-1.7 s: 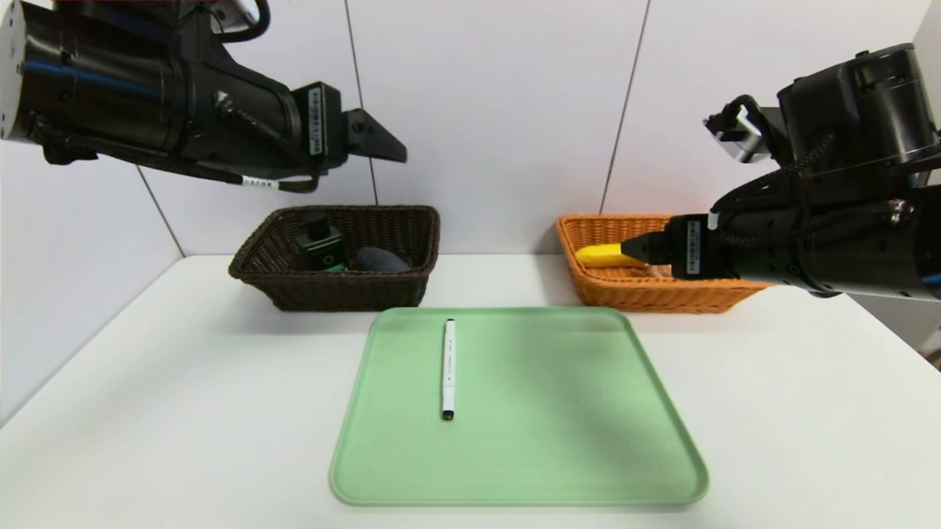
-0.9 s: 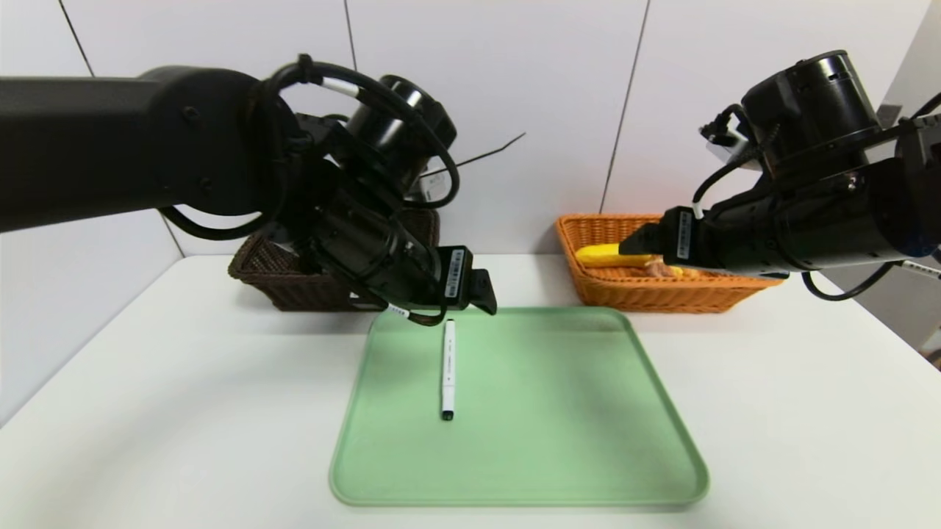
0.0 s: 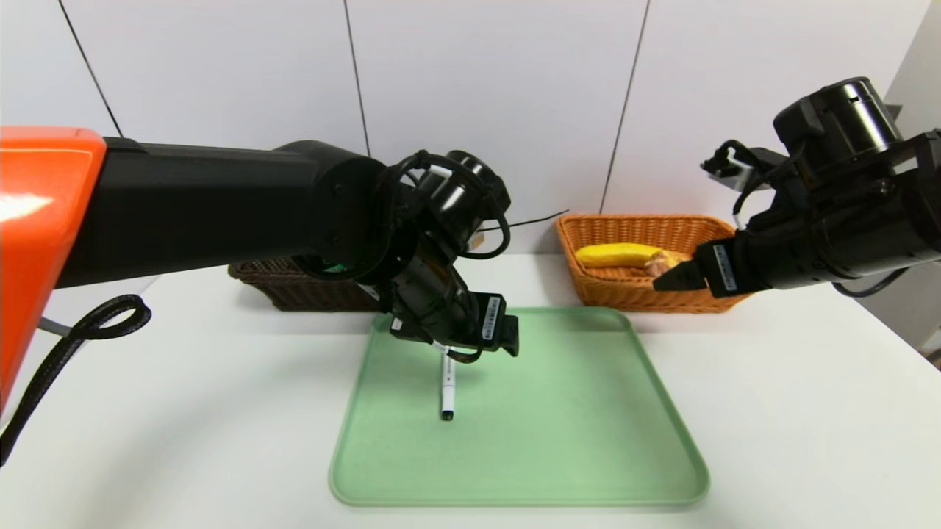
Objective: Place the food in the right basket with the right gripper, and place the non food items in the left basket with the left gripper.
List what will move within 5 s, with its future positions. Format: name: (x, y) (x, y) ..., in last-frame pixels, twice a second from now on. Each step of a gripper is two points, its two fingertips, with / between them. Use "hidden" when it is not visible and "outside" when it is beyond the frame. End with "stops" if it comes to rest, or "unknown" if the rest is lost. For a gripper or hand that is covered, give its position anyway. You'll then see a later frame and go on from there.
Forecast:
white marker pen: (448, 369) (448, 369) (448, 369) (448, 369) (448, 369) (448, 369) (464, 347) (472, 282) (438, 183) (391, 187) (382, 216)
robot's left gripper: (437, 337)/(513, 346) (437, 343)/(511, 357) (431, 341)/(502, 355) (420, 348)/(488, 359) (420, 354)/(487, 365) (434, 358)/(472, 364) (450, 361)/(456, 361) (494, 277)/(501, 277) (423, 153)/(429, 151) (385, 174)/(389, 170) (376, 212)/(379, 208)
robot's right gripper: (664, 287)/(738, 272) (707, 302)/(786, 289) (725, 301)/(808, 290) (728, 307)/(811, 297) (729, 308)/(813, 297) (730, 309)/(813, 298) (732, 311)/(816, 300) (733, 312)/(817, 301) (737, 324)/(821, 312) (742, 329)/(827, 317) (743, 327)/(828, 315)

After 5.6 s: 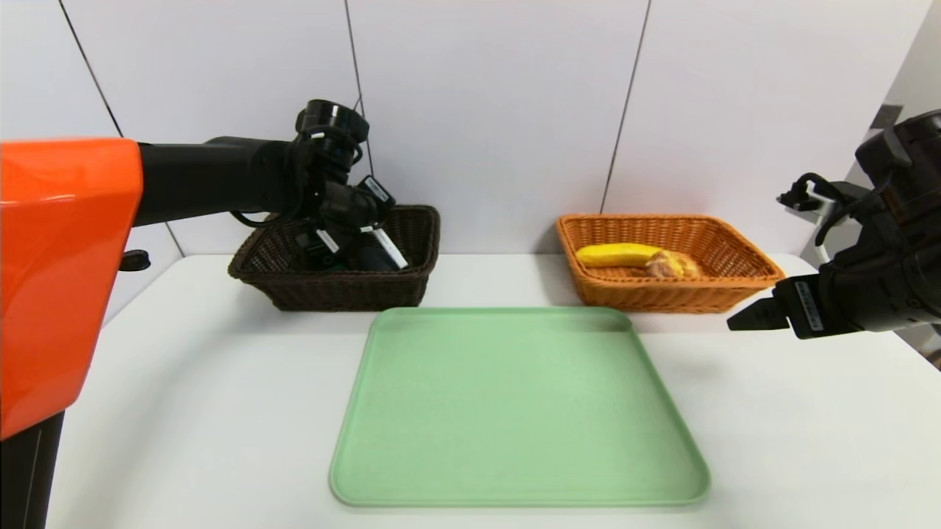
robot's left gripper: (374, 230)/(384, 220) (364, 235)/(395, 205) (331, 169)/(392, 156) (259, 226)/(335, 247) (5, 274)/(123, 279) outside outside outside outside outside outside
robot's right gripper: (743, 328)/(829, 316) (743, 329)/(829, 317) (727, 278)/(810, 269) (728, 189)/(812, 181) (838, 232)/outside outside outside outside outside outside outside

